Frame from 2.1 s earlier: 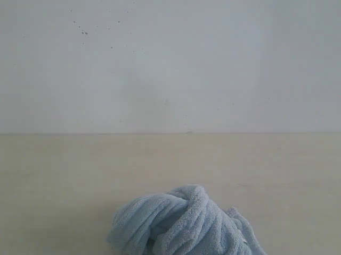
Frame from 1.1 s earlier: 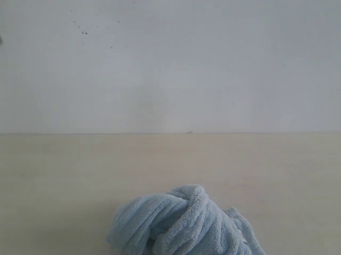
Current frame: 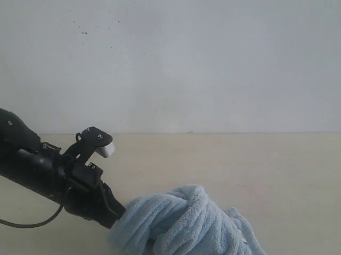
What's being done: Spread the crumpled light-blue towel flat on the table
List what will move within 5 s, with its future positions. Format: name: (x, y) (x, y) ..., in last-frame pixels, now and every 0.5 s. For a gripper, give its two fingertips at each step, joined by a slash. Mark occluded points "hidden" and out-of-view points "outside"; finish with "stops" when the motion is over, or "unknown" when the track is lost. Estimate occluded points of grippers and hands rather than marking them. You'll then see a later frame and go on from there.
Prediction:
light-blue towel: (185, 224) (190, 213) (194, 202) (188, 167) (181, 174) (174, 171) (167, 167) (164, 164) (161, 166) (159, 168) (156, 169)
robot's left gripper: (120, 212)/(121, 213) (110, 210)/(137, 230) (134, 222)/(140, 229) (115, 142)/(117, 147) (121, 128)/(125, 132) (103, 129)/(108, 131) (100, 122)/(105, 125) (108, 124)/(113, 126) (107, 129)/(112, 131) (106, 140)/(111, 142) (101, 134)/(106, 136)
robot's right gripper: outside outside outside outside outside outside outside outside (276, 182)/(276, 182) (208, 242)/(234, 228) (184, 217)/(210, 211)

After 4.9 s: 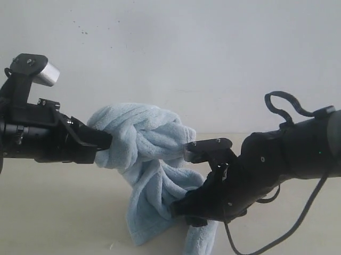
light-blue towel: (157, 169) (154, 167) (184, 176) (219, 221) (231, 226) (235, 221) (235, 223) (233, 224) stops
robot's left gripper: (103, 137)/(108, 139) (99, 133)/(104, 134) (94, 137)/(99, 140) (69, 133)/(97, 155) (106, 148)/(128, 169) (104, 189)/(128, 191) (127, 209)/(125, 240) (147, 231)/outside (144, 229)/(144, 234) (166, 238)/outside (160, 228)/outside
robot's right gripper: (186, 220)/(213, 214) (200, 220)/(202, 219) (276, 181)/(277, 180) (333, 200)/(334, 200) (261, 211)/(262, 210) (308, 161)/(309, 160) (303, 177)/(304, 176) (300, 176)/(301, 175) (300, 176)/(301, 175) (293, 174)/(294, 174) (293, 175)/(294, 174)

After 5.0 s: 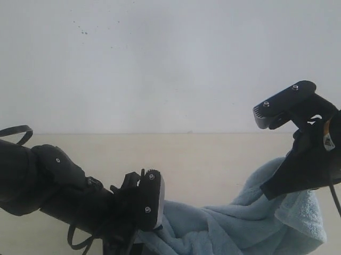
light-blue towel: (231, 224) (231, 224) (231, 224) (231, 224) (215, 190) (197, 195) (179, 210) (150, 197) (145, 201) stops
robot's left gripper: (160, 228)/outside (162, 242)/outside outside (161, 235)/(161, 239) (81, 121)/(83, 124) (47, 137)/(50, 138) (32, 135)/(63, 157) outside/(41, 94) (27, 101)/(60, 111) (50, 112)/(53, 113) (53, 115)/(56, 116)
robot's right gripper: (293, 175)/(294, 174) (294, 177)/(295, 176) (294, 177)/(295, 177) (295, 177)/(296, 177) (329, 129)/(330, 128) (340, 135)/outside (316, 159)/outside (253, 150)/(275, 143) (283, 214)/(291, 209) (229, 249)/(248, 237) outside/(253, 241)

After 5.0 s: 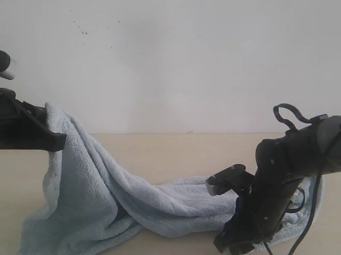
light-blue towel: (146, 202) (146, 202) (164, 192) (181, 182) (186, 208) (200, 218) (199, 211) (193, 211) (169, 201) (179, 207) (179, 207)
robot's left gripper: (53, 115)/(56, 116) (54, 115)/(56, 116) (54, 115)/(56, 116) (38, 99)/(40, 100) outside (47, 163)/(48, 165) (62, 149)/(64, 151) (52, 137)/(76, 160) (13, 108)/(51, 120) (45, 144)/(58, 150) (65, 158)/(85, 167)
robot's right gripper: outside/(253, 241) (249, 242)/(251, 240) (328, 121)/(331, 119) outside outside outside (323, 142)/(325, 141) (300, 139)/(314, 135) (312, 122)/outside (313, 170)/(317, 170) (319, 207)/(319, 207)

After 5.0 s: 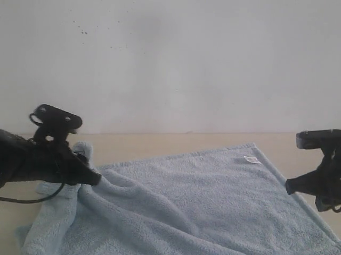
light-blue towel: (179, 207) (179, 207) (179, 207) (179, 207) (179, 207) (180, 208) (191, 211) (204, 214) (212, 217) stops
robot's left gripper: (65, 158)/(85, 167) (109, 156)/(111, 157) (53, 168)/(55, 169) (57, 160)/(59, 160) (57, 159)/(59, 160) (58, 156)/(60, 157) (49, 136)/(51, 137) (36, 143)/(38, 144) (52, 205)/(54, 207) (65, 245)/(65, 247) (70, 228)/(71, 229)
robot's right gripper: (319, 207)/(319, 207) (304, 239)/(305, 239) outside (311, 242)/(312, 242) outside (320, 253)/(320, 253) outside outside outside (256, 248)/(256, 248) (251, 243)/(251, 243)

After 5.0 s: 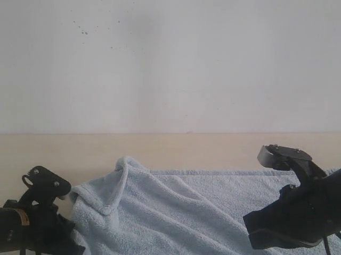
light-blue towel: (212, 217) (212, 217) (212, 217) (208, 217) (204, 218) stops
robot's left gripper: (70, 228)/(71, 229) (55, 231)/(57, 232) (51, 254)/(53, 254) outside outside outside/(10, 217) (71, 180)/(91, 209) (112, 180)/(130, 197) (118, 196)/(120, 198) (103, 151)/(104, 152) (58, 181)/(81, 195)
robot's right gripper: (251, 243)/(251, 243) (251, 244)/(251, 244) (248, 249)/(248, 249) (243, 248)/(243, 248) (238, 248)/(238, 248) (233, 244)/(233, 244) (228, 244)/(228, 244) (225, 243)/(225, 243) (224, 244)/(224, 244) (222, 243)/(222, 243) (221, 242)/(221, 242)

